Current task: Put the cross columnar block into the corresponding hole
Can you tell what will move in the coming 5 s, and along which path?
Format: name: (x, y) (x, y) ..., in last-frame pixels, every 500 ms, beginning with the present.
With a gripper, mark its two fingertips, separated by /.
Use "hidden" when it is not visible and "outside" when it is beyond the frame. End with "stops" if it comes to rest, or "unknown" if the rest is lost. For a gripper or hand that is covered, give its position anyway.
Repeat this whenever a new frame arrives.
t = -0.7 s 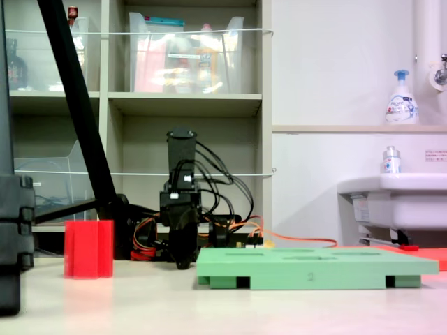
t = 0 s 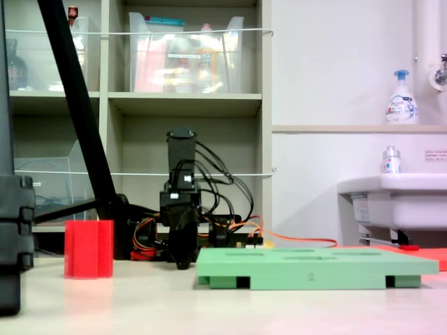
red cross-shaped block: (89, 249) (89, 249) (89, 249) (89, 249) (89, 249) (89, 249) (89, 247) (110, 231) (183, 201) (262, 199) (297, 222)
black robot gripper: (182, 267)/(184, 268) (154, 228)/(175, 238) (125, 190)/(165, 207) (91, 163)/(154, 192) (56, 192)/(134, 232) (40, 216)/(122, 256) (47, 228)/(119, 254) (83, 220)/(141, 231) (158, 194)/(215, 198) (233, 194)/(293, 194) (267, 219)/(326, 215)

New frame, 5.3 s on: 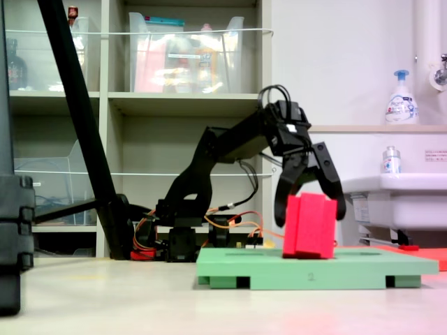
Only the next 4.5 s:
red cross-shaped block: (310, 226) (312, 226) (313, 224) (309, 218) (314, 231) (312, 246) (313, 252) stops
black robot gripper: (280, 226)/(339, 220) (282, 226)/(341, 221) (283, 222)/(341, 219) (279, 214)/(337, 211) (281, 232)/(341, 229) (281, 239)/(341, 236) (269, 187)/(323, 194) (267, 133)/(273, 135) (215, 218)/(218, 218) (184, 268)/(186, 268)

